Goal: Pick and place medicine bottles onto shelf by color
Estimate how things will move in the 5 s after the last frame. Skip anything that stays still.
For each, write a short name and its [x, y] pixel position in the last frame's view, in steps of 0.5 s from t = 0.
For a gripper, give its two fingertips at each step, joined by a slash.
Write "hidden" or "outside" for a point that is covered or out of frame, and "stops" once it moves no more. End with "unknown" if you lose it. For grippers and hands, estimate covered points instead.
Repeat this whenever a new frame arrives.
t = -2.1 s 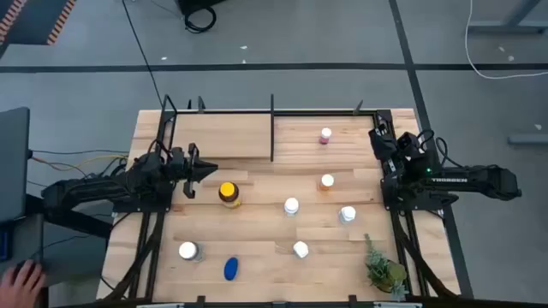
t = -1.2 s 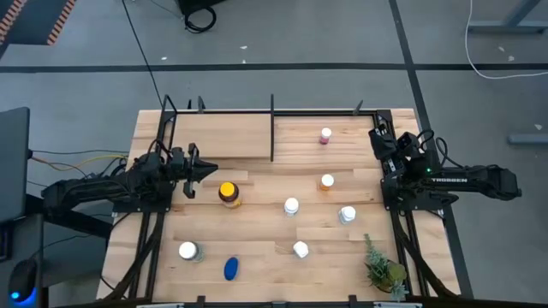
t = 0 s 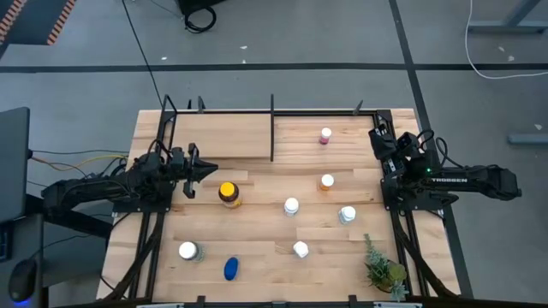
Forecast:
robot's left gripper: [219, 166]/[219, 167] [202, 142]/[202, 144] [221, 111]/[221, 112] [221, 105]/[221, 107] [220, 115]/[220, 116] [203, 110]/[203, 115] [201, 118]/[202, 124] [201, 122]/[203, 129] [202, 124]/[204, 133] stops
robot's right gripper: [370, 133]/[370, 133] [375, 128]/[375, 128] [319, 98]/[319, 98] [309, 119]/[309, 119] [281, 120]/[281, 120] [248, 156]/[249, 152] [226, 187]/[228, 171] [222, 206]/[222, 191] [224, 196]/[226, 178] [223, 199]/[226, 180] [229, 189]/[233, 172]

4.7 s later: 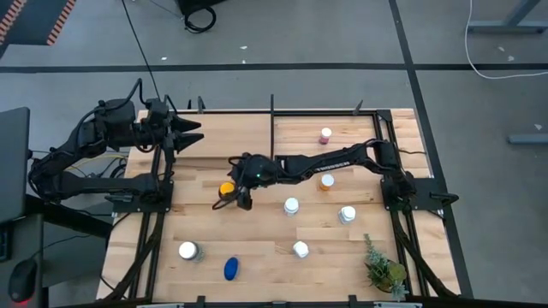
brown bottle with yellow cap: [229, 194] [229, 195] [229, 195] [229, 195] [229, 196] [229, 195] [227, 172] [240, 154] [253, 141] stops
robot's left gripper: [202, 124]/[204, 135] [202, 127]/[204, 137] [202, 127]/[204, 137] [202, 129]/[204, 139] [201, 130]/[204, 140] [201, 131]/[204, 140] [201, 131]/[204, 140] [195, 130]/[197, 140] stops
robot's right gripper: [225, 192]/[228, 174] [228, 198]/[231, 180] [227, 196]/[230, 178] [224, 197]/[227, 179] [225, 201]/[227, 183] [224, 199]/[227, 184] [220, 176]/[226, 165] [244, 139]/[255, 133] [248, 129]/[260, 126] stops

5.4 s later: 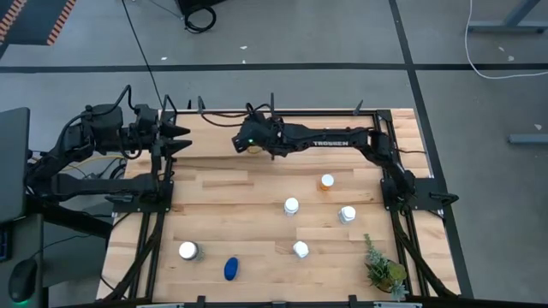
brown bottle with yellow cap: [253, 139] [253, 138] [253, 138] [253, 138] [253, 138] [253, 138] [253, 138] [227, 130] [202, 122] [193, 118] [190, 117]
robot's left gripper: [192, 131]/[194, 142] [201, 125]/[206, 137] [241, 130]/[248, 146] [251, 121]/[259, 138] [246, 116]/[256, 131] [248, 121]/[258, 135] [249, 126]/[257, 134] [222, 118]/[231, 126] [198, 108]/[207, 116] [191, 106]/[198, 115] [182, 105]/[189, 114]
robot's right gripper: [242, 130]/[257, 122] [256, 127]/[272, 117] [282, 111]/[298, 98] [290, 105]/[305, 91] [292, 96]/[309, 84] [293, 94]/[310, 82] [293, 94]/[310, 82] [294, 93]/[311, 80] [296, 89]/[312, 77] [297, 88]/[314, 76] [298, 85]/[315, 73]

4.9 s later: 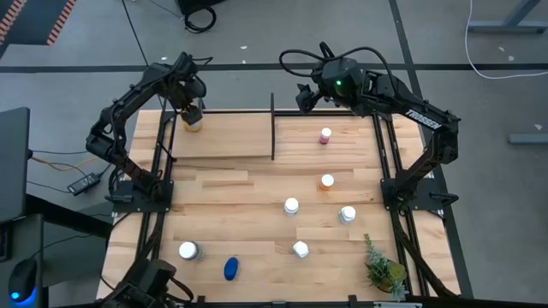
robot's left gripper: [185, 106]/[192, 116] [181, 105]/[188, 115] [182, 106]/[189, 116] [182, 105]/[191, 115] [179, 101]/[189, 114] [172, 96]/[184, 111] [190, 86]/[202, 101] [211, 139]/[214, 155] [194, 188]/[193, 206] [178, 219]/[175, 239] [172, 229]/[182, 249]
robot's right gripper: [298, 85]/[315, 73] [298, 85]/[315, 73] [298, 85]/[315, 73] [298, 85]/[315, 73] [298, 85]/[315, 73] [298, 85]/[315, 74] [298, 85]/[315, 74] [295, 91]/[310, 78] [291, 107]/[305, 93] [288, 126]/[302, 114] [296, 146]/[311, 135]

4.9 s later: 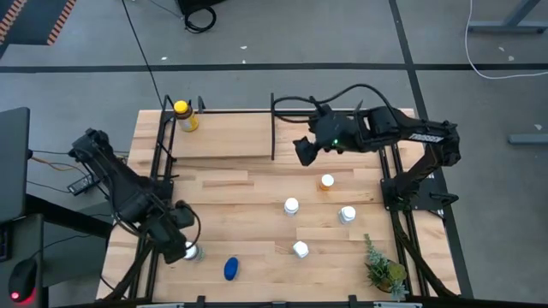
gray bottle with white cap: [191, 252] [191, 252] [191, 252] [193, 246] [193, 220] [189, 177] [185, 142] stops
robot's left gripper: [175, 229]/[182, 251] [181, 243]/[194, 259] [183, 244]/[196, 260] [185, 241]/[194, 255] [201, 198]/[204, 216] [202, 146]/[204, 162] [187, 131]/[190, 146] [178, 136]/[184, 149] [182, 131]/[190, 143] [180, 131]/[189, 144] [173, 130]/[184, 144]
robot's right gripper: [294, 143]/[309, 131] [297, 153]/[313, 142] [297, 153]/[313, 143] [297, 153]/[313, 142] [298, 154]/[312, 140] [300, 146]/[314, 130] [302, 136]/[317, 120] stops

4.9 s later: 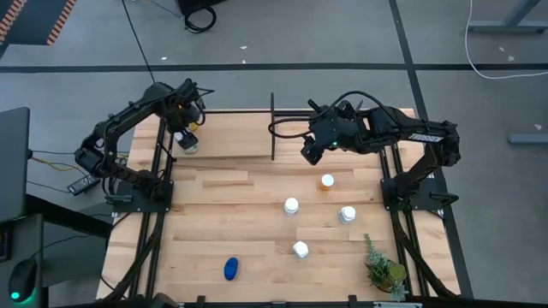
small white bottle: [291, 207] [291, 207] [291, 207] [291, 207] [291, 207] [291, 207] hidden hidden [251, 149] [250, 135] [248, 119]
robot's left gripper: [177, 131]/[187, 145] [169, 125]/[181, 139] [192, 120]/[203, 136] [216, 154]/[223, 174] [210, 179]/[216, 201] [205, 190]/[211, 213] [205, 188]/[213, 210] [204, 188]/[213, 210] [204, 188]/[212, 209] [202, 184]/[213, 203] [202, 182]/[215, 199]
robot's right gripper: [302, 136]/[316, 119] [303, 136]/[316, 119] [301, 148]/[311, 130] [292, 195]/[299, 178] [287, 209]/[295, 193] [285, 212]/[295, 197] [286, 212]/[294, 200] [277, 206]/[282, 196] [255, 165]/[260, 154] [240, 133]/[244, 123] [248, 113]/[253, 104]

